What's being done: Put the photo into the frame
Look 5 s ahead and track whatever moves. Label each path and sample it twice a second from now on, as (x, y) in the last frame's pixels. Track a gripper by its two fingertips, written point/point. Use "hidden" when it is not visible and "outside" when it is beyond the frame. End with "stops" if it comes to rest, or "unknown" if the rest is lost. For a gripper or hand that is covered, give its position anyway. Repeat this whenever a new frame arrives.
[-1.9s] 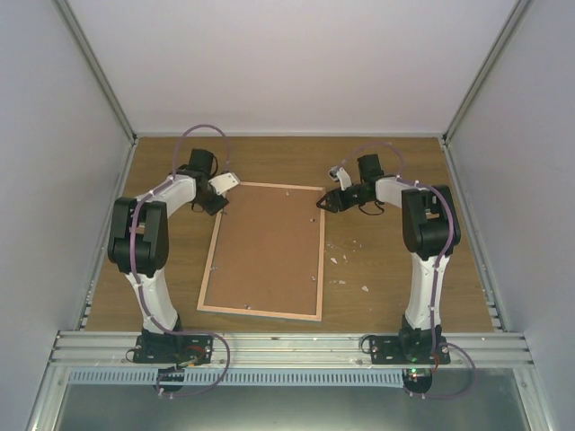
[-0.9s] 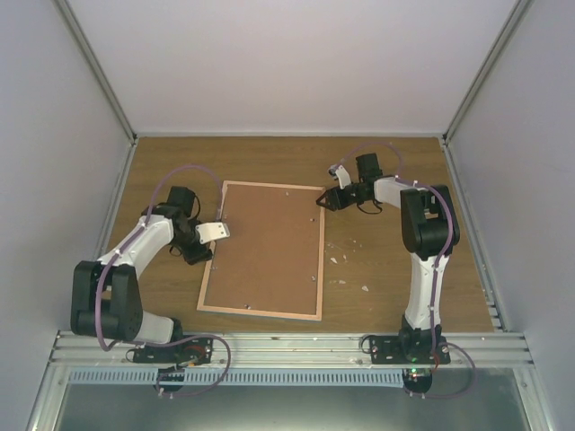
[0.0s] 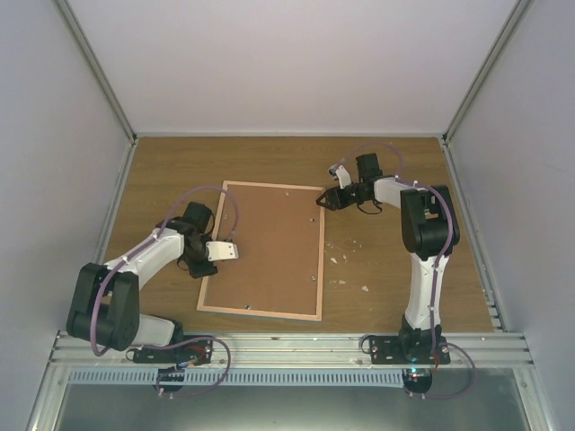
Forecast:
wooden picture frame with brown backing: (267, 248) (267, 248) (267, 248) (267, 248) (267, 248) (267, 248) (268, 247) (266, 235) (262, 225) (256, 231) (248, 249)
robot's left gripper: (209, 256)/(212, 273) (236, 172)/(249, 189) (265, 169)/(276, 185) (252, 216)/(255, 246) (255, 277)/(250, 311) (249, 283)/(244, 316) (249, 283)/(246, 316) (240, 269)/(240, 301) (188, 233)/(202, 262) (164, 240)/(183, 254) (131, 252)/(147, 259)
robot's right gripper: (318, 203)/(328, 199) (319, 199)/(331, 194) (318, 183)/(328, 177) (308, 190)/(315, 183) (294, 184)/(304, 175) (292, 187)/(301, 174) (294, 190)/(301, 174) (292, 214)/(297, 199) (306, 205)/(313, 194) (302, 186)/(310, 180) (311, 221)/(316, 217)

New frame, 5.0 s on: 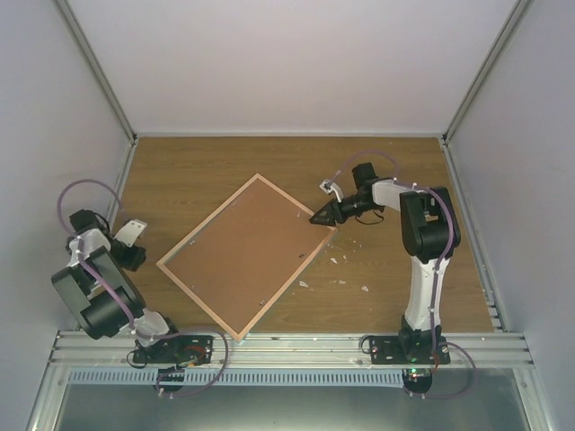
wooden picture frame with brown backing: (248, 250) (252, 249) (265, 227) (266, 226) (266, 226) (266, 226) (260, 226) (260, 226) (260, 226) (259, 227) (256, 234)
robot's left gripper: (129, 252)/(145, 259) (157, 256)/(168, 263) (182, 202)/(194, 209) (183, 201)/(197, 206) (187, 208)/(201, 211) (189, 209)/(204, 213) (189, 208)/(204, 213) (197, 200)/(212, 210) (226, 248)/(229, 256) (224, 259)/(225, 268) (223, 274)/(221, 283)
robot's right gripper: (311, 222)/(316, 218) (326, 236)/(330, 233) (333, 250)/(337, 246) (333, 218)/(340, 214) (340, 212)/(349, 210) (330, 197)/(342, 192) (315, 204)/(329, 193) (313, 212)/(322, 200) (289, 247)/(290, 242) (282, 240)/(284, 235) (296, 217)/(299, 213)

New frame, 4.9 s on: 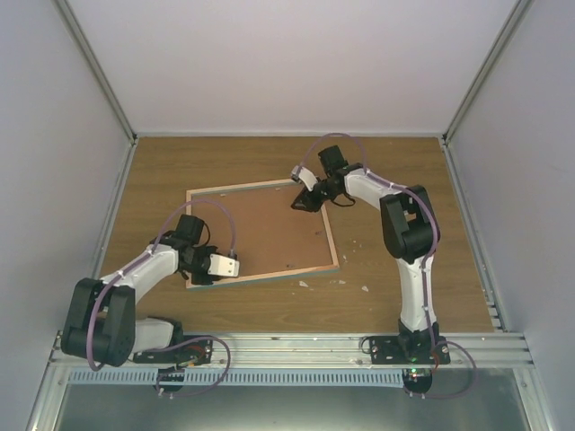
wooden picture frame with brown backing: (257, 230) (254, 249) stops
robot's left gripper: (225, 270)/(224, 279) (219, 279)/(215, 292) (249, 178)/(255, 190) (261, 198)/(267, 210) stops
robot's right gripper: (292, 207)/(295, 202) (303, 245)/(306, 239) (293, 187)/(304, 169) (284, 205)/(294, 186) (281, 210)/(289, 194) (280, 207)/(286, 197) (282, 207)/(287, 199) (283, 207)/(289, 198) (293, 200)/(302, 191) (283, 203)/(291, 195) (282, 209)/(290, 199)

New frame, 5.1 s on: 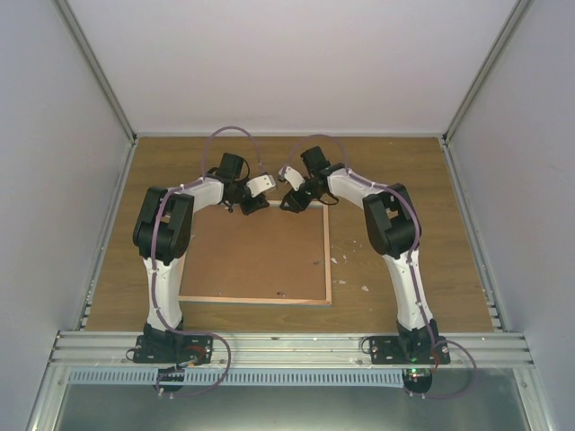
robot's right gripper: (282, 209)/(290, 199) (285, 206)/(292, 199) (287, 206)/(294, 198) (288, 194)/(296, 188) (284, 205)/(292, 199) (282, 207)/(291, 199) (281, 207)/(290, 199) (285, 207)/(292, 199) (289, 210)/(296, 200) (294, 209)/(301, 200) (294, 211)/(301, 201)

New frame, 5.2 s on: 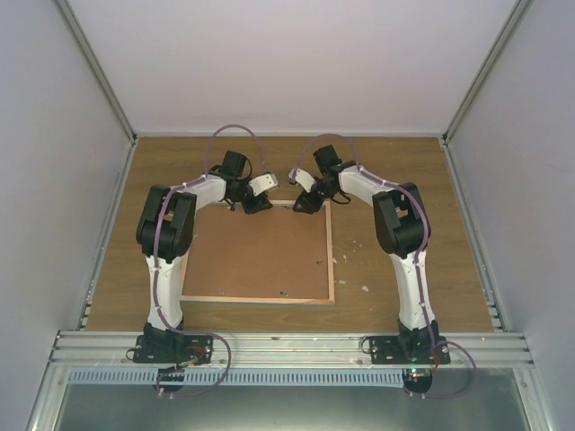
wooden picture frame with brown backing: (256, 251) (256, 251) (256, 251) (256, 251) (252, 247) (246, 240) stops
robot's left gripper: (268, 198)/(272, 207) (282, 197)/(285, 208) (283, 198)/(286, 208) (285, 198)/(287, 207) (285, 197)/(287, 205) (277, 196)/(279, 204) (281, 200)/(283, 210) (282, 199)/(285, 209) (283, 200)/(283, 211) (287, 204)/(285, 210) (289, 199)/(287, 208)

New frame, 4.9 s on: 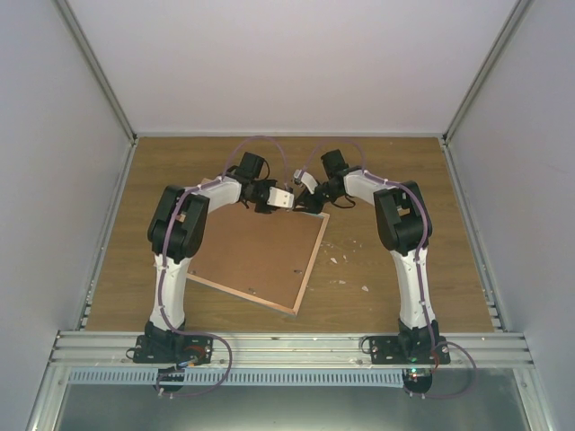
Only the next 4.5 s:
robot's left gripper: (289, 202)/(287, 208) (277, 208)/(276, 220) (293, 258)/(293, 261) (298, 272)/(298, 273) (298, 260)/(298, 261) (299, 266)/(299, 267) (300, 267)/(299, 268) (304, 276)/(304, 277) (302, 278)/(301, 279) (298, 272)/(298, 274)
robot's right gripper: (292, 209)/(294, 206) (296, 203)/(304, 192) (308, 226)/(310, 223) (309, 247)/(309, 245) stops

